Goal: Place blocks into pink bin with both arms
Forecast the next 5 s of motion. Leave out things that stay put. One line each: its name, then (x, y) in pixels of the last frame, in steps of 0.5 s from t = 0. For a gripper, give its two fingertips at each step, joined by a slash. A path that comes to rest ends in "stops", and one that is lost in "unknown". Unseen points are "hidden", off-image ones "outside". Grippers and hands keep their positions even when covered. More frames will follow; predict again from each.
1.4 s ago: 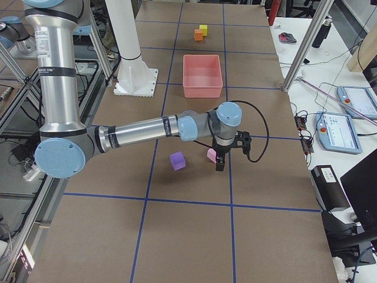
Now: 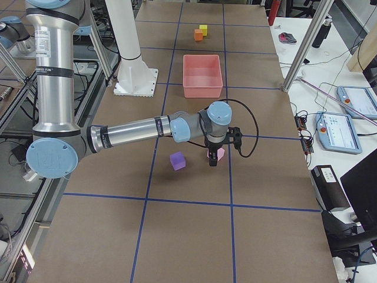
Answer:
purple block: (177, 161) (177, 161) (177, 161) (177, 161) (177, 161) (183, 151) (188, 138) (191, 113) (194, 88) (195, 73) (192, 74)
robot's left gripper: outside/(209, 1) outside/(210, 0) outside/(210, 0) outside/(210, 0) outside/(210, 1) (209, 2)/(208, 7) (205, 15)/(205, 21) (203, 21)/(202, 27) (204, 23)/(204, 29) (204, 25)/(205, 30) (204, 27)/(204, 30)
robot's right gripper: (210, 147)/(211, 164) (199, 144)/(202, 161) (181, 150)/(187, 166) (178, 151)/(183, 166) (176, 152)/(182, 166) (177, 153)/(181, 162) (190, 129)/(193, 137) (204, 89)/(205, 97) (201, 69)/(201, 76) (193, 68)/(193, 75) (189, 68)/(189, 74)

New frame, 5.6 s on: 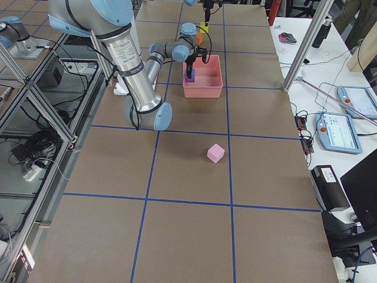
pink block: (216, 153) (216, 153) (216, 153) (216, 153) (216, 153) (216, 153) (216, 151) (219, 138) (222, 124) (218, 102) (209, 81)
yellow block: (204, 28) (200, 38) (196, 49) (194, 58) (193, 67) (193, 73) stops
robot's left gripper: (205, 24)/(206, 26) (212, 20)/(214, 22) (200, 41)/(202, 43) (193, 59)/(195, 62) (191, 66)/(193, 69) (195, 60)/(198, 68) (199, 58)/(203, 65) (205, 50)/(208, 56) (204, 33)/(203, 40) (201, 30)/(196, 36) (201, 31)/(195, 37)
robot's right gripper: (190, 71)/(189, 78) (195, 68)/(194, 79) (211, 79)/(211, 91) (218, 104)/(223, 117) (220, 122)/(222, 135) (219, 140)/(213, 152) (223, 149)/(214, 160) (221, 149)/(214, 158) (225, 130)/(219, 138) (223, 94)/(218, 101) (211, 78)/(208, 85)

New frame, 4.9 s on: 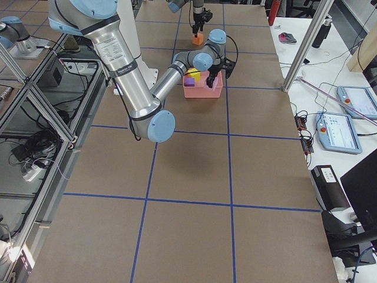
pink block: (212, 82) (202, 78) (199, 77) (199, 78) (201, 81) (202, 83) (202, 83) hidden hidden hidden hidden
robot's left gripper: (201, 31)/(196, 37) (200, 32)/(194, 38) (200, 33)/(195, 39) (201, 33)/(195, 39) (201, 35)/(196, 40) (201, 37)/(198, 40) (207, 34)/(207, 36) (208, 46)/(209, 49) (207, 57)/(207, 60) (207, 53)/(207, 59) (211, 36)/(211, 41)
robot's right gripper: (214, 80)/(210, 87) (203, 73)/(201, 80) (199, 75)/(197, 82) (200, 76)/(198, 82) (201, 71)/(198, 81) (208, 72)/(204, 83) (211, 90)/(208, 102) (212, 97)/(209, 109) (212, 99)/(209, 111) (212, 99)/(209, 111) (217, 101)/(213, 113)

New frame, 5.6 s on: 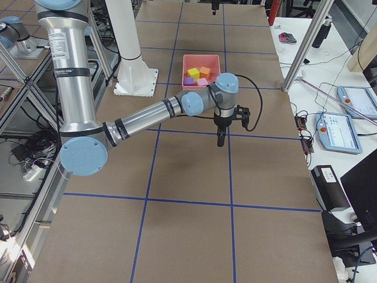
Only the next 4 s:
robot's left gripper: (217, 10)/(214, 15) outside/(216, 2) outside stops
robot's right gripper: (221, 129)/(220, 144) (221, 158)/(222, 177) (220, 159)/(222, 178) stops

